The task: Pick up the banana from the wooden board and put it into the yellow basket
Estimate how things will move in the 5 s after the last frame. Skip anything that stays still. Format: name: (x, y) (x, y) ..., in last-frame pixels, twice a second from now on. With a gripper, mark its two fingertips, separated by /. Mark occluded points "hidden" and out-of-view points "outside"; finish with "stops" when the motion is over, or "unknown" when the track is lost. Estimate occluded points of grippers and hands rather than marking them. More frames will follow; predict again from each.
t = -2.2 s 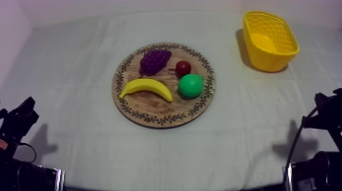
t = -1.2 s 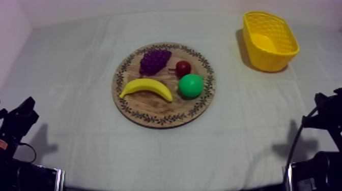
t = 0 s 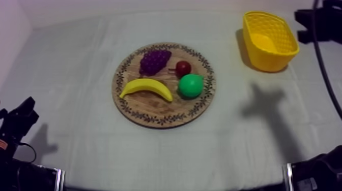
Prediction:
yellow toy banana: (146, 87) (146, 87) (146, 87) (146, 87) (146, 87) (146, 87) (146, 87) (147, 87) (147, 81) (155, 60) (194, 2)
robot's right gripper: (297, 18)/(297, 17) (221, 14)/(222, 13) (178, 32)/(178, 31) (165, 59)/(170, 40) (161, 73)/(168, 43) (153, 87)/(159, 59) (146, 93)/(152, 68) (146, 96)/(151, 74) (148, 93)/(149, 81) (150, 67)/(152, 55) (190, 6)/outside

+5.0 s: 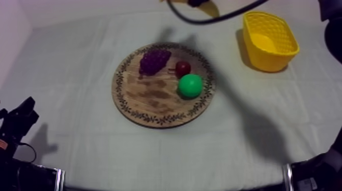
yellow toy banana: (194, 2) (258, 0) (264, 14) (271, 29) (273, 37) (273, 41) stops
robot's right gripper: (190, 6)/outside outside (273, 11)/(281, 8) (271, 37)/(278, 34) (262, 38)/(270, 35) (262, 37)/(274, 33) (280, 24)/(283, 24) (310, 29)/(311, 29) (315, 84)/(316, 84) (315, 101)/(315, 101) (316, 98)/(316, 98)

